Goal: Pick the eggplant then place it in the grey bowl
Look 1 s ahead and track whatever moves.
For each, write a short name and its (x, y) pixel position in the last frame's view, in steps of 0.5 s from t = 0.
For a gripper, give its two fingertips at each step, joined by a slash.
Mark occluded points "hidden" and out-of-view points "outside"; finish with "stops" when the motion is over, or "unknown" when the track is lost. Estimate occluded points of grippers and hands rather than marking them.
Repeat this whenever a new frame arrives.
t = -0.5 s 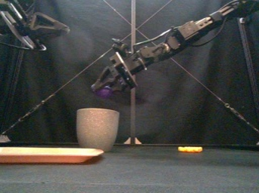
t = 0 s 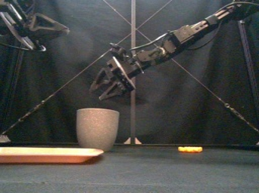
right gripper: (90, 91)/(100, 99) (138, 27)/(140, 41) (202, 5)/(192, 25)

